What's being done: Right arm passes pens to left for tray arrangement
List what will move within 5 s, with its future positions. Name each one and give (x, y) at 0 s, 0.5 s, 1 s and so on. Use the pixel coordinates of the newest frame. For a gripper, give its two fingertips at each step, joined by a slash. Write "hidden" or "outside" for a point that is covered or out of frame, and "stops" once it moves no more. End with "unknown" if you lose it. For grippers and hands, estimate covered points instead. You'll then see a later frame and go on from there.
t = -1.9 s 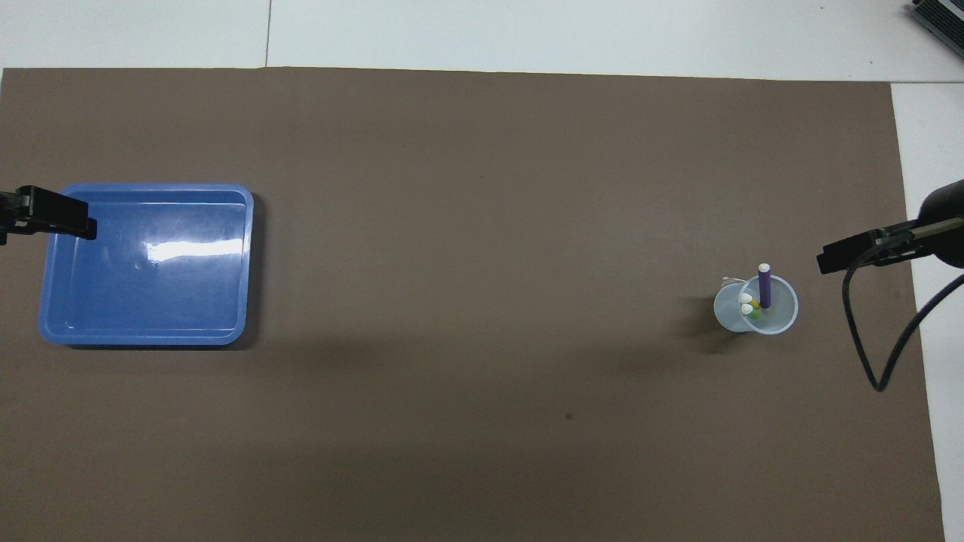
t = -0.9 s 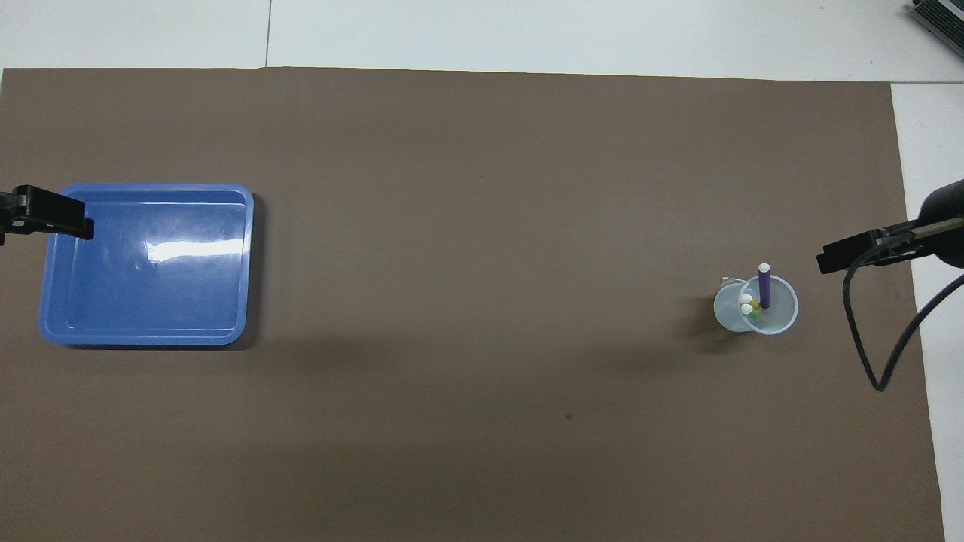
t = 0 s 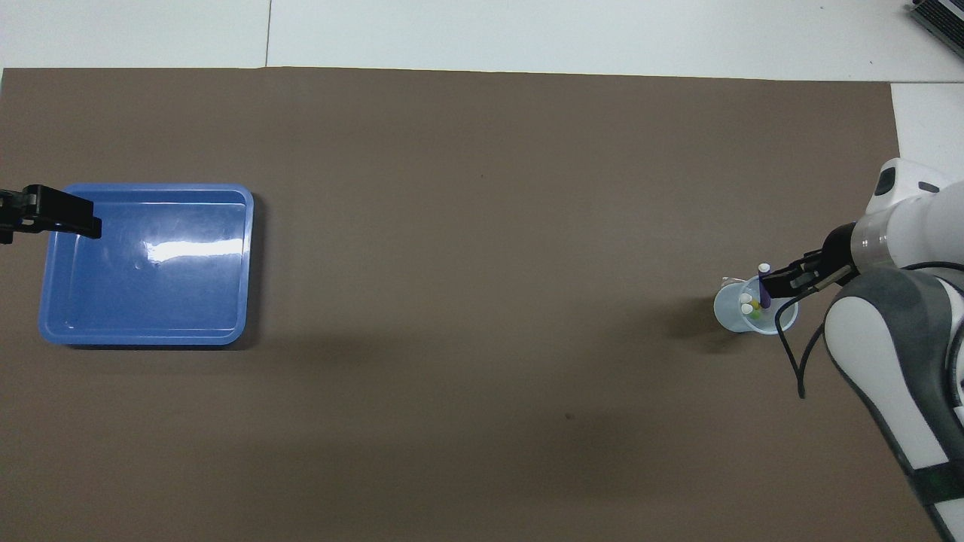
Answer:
purple pen: (764, 291) (764, 291) (764, 291) (764, 291) (764, 291) (767, 290) (769, 284) (712, 281) (576, 277) (472, 283) (443, 301)
robot's left gripper: (91, 228)/(7, 233) (93, 231)/(8, 237) (98, 249)/(13, 254) (101, 258)/(17, 263) (121, 258)/(42, 274) (223, 265)/(171, 321) (288, 244)/(265, 322) (327, 203)/(342, 285) (370, 217)/(392, 295) (399, 250)/(422, 326) (418, 260)/(447, 332)
robot's right gripper: (811, 259)/(764, 282) (793, 261)/(761, 279) (773, 265)/(748, 280) (772, 262)/(747, 277) (764, 262)/(749, 271) (763, 270)/(754, 275) (811, 243)/(801, 249) (726, 242)/(715, 247) (603, 241)/(591, 238) (499, 258)/(489, 251) (475, 279)/(464, 272)

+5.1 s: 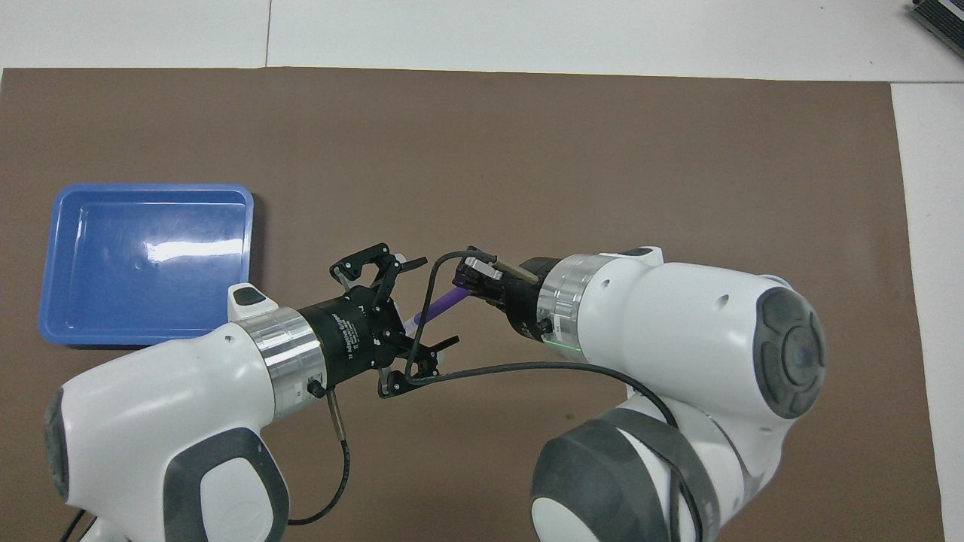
purple pen: (440, 306) (442, 306) (444, 304) (446, 304) (444, 303) (447, 305) (458, 343) (380, 384) (282, 365) (218, 327) (208, 295)
robot's left gripper: (423, 262)/(453, 333) (428, 265)/(458, 334) (439, 277)/(460, 325) (447, 288)/(457, 312) (447, 290)/(453, 303) (449, 292)/(455, 306) (457, 337)/(455, 351) (398, 386)/(387, 392) (280, 367)/(268, 366) (215, 329)/(204, 328) (218, 297)/(207, 297)
robot's right gripper: (469, 285)/(459, 278) (472, 286)/(461, 279) (474, 284)/(463, 277) (476, 283)/(466, 275) (478, 285)/(466, 276) (536, 284)/(484, 254) (651, 267)/(593, 274) (726, 273)/(689, 285) (771, 287)/(739, 284) (761, 292)/(730, 288) (754, 300)/(734, 296)

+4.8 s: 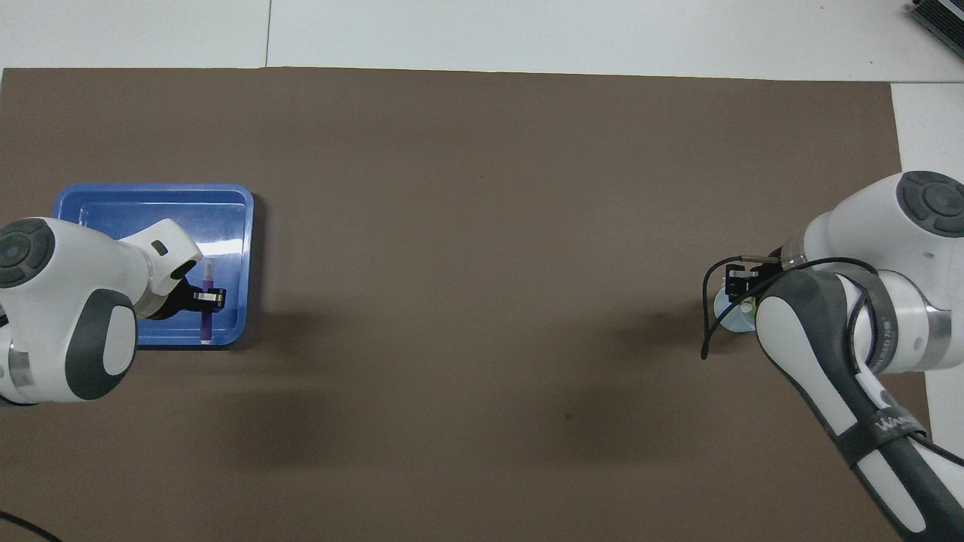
purple pen: (206, 301) (212, 281) (206, 273) stops
yellow pen: (752, 306) (752, 306) (758, 302) (743, 291) (651, 269) (548, 242) (475, 234) (419, 258) (411, 269) stops
robot's left gripper: (213, 305)/(202, 304) (217, 282)/(206, 282) (210, 273)/(195, 273) (222, 274)/(178, 275) (222, 256)/(172, 267) (254, 219)/(216, 266) (300, 197)/(284, 260) (339, 193)/(330, 260) (385, 216)/(379, 282) (409, 232)/(405, 287) (412, 244)/(410, 275)
robot's right gripper: (756, 299)/(731, 296) (761, 296)/(746, 295) (796, 294)/(783, 294) (769, 284)/(755, 285) (677, 266)/(664, 265) (571, 247)/(559, 241) (492, 242)/(481, 234) (426, 277)/(414, 270) (426, 284)/(414, 277) stops

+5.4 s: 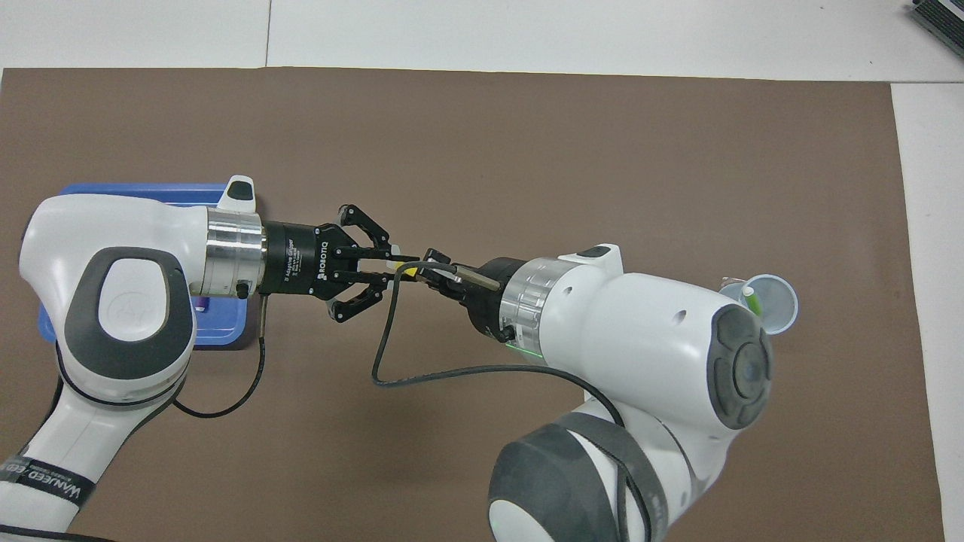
yellow pen: (411, 271) (407, 270) (391, 290) (327, 329) (209, 319) (146, 302) (142, 286) (148, 276) (155, 269) stops
green pen: (753, 304) (753, 304) (753, 304) hidden hidden hidden hidden hidden hidden hidden (747, 280)
robot's left gripper: (415, 259)/(413, 272) (414, 259)/(413, 272) (404, 281)/(400, 293) (338, 318)/(329, 325) (213, 316)/(201, 317) (146, 300)/(134, 300) (148, 281)/(137, 281) (153, 270)/(142, 269) (164, 265)/(150, 265) (170, 264)/(140, 264) (172, 252)/(138, 257)
robot's right gripper: (432, 279)/(420, 272) (439, 286)/(419, 275) (505, 275)/(448, 249) (627, 269)/(566, 276) (733, 259)/(692, 304) (747, 278)/(733, 310) (744, 283)/(732, 310) (750, 283)/(738, 309) (746, 289)/(742, 298) (784, 266)/(778, 274) (766, 250)/(757, 255)

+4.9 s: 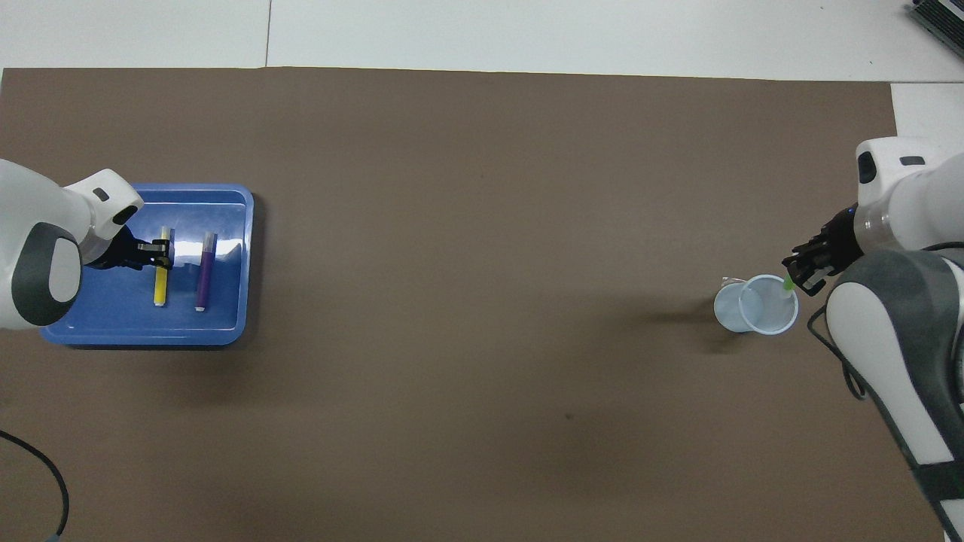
green pen: (789, 283) (655, 271) (584, 259) (472, 261) (397, 264) stops
robot's left gripper: (166, 258)/(137, 260) (190, 232)/(143, 256) (222, 209)/(187, 260) (276, 189)/(259, 259) (345, 180)/(339, 254) (362, 208)/(367, 283) (379, 215)/(394, 286) (390, 226)/(403, 285) (400, 247)/(405, 266) stops
robot's right gripper: (789, 252)/(780, 259) (685, 247)/(675, 246) (580, 217)/(572, 211) (476, 223)/(470, 214) (433, 264)/(426, 256) (434, 266)/(426, 258) (436, 265)/(429, 257) (437, 265)/(429, 257) (439, 262)/(431, 254) (442, 260)/(435, 251) (468, 280)/(432, 239)

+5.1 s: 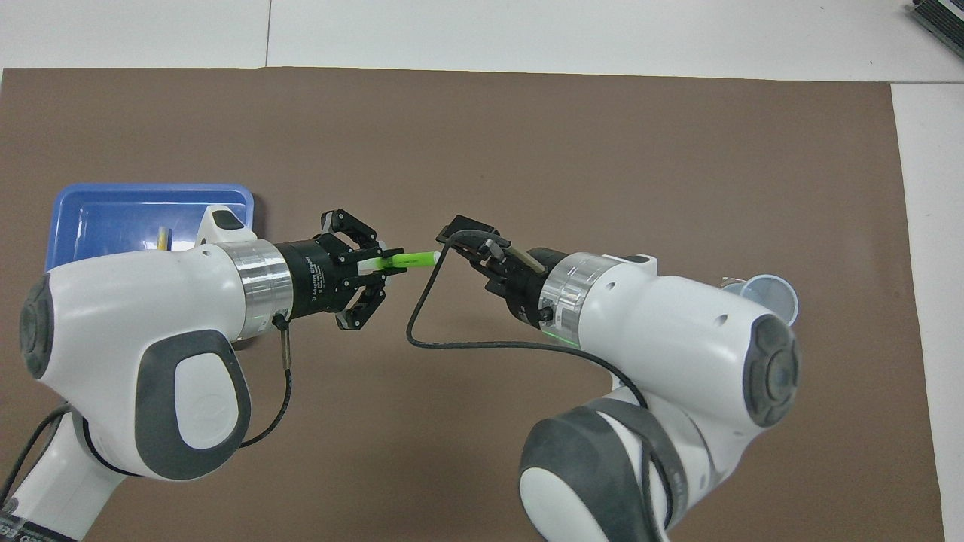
green pen: (399, 262) (365, 334) (276, 359) (183, 345) (127, 309) (117, 285) (113, 275) stops
robot's left gripper: (397, 250)/(399, 264) (367, 312)/(359, 322) (287, 349)/(275, 350) (174, 335)/(162, 333) (138, 302)/(126, 299) (128, 274)/(117, 272) (111, 266)/(100, 266) (122, 258)/(106, 259) (141, 256)/(86, 258) (118, 238)/(60, 243) (104, 203)/(37, 205)
robot's right gripper: (488, 280)/(444, 236) (601, 257)/(544, 242) (713, 264)/(647, 274) (754, 249)/(685, 268) (786, 253)/(716, 267) (796, 269)/(725, 284) (799, 298)/(728, 313) (800, 289)/(729, 304) (795, 268)/(725, 282) (810, 260)/(738, 274) (886, 238)/(807, 240)

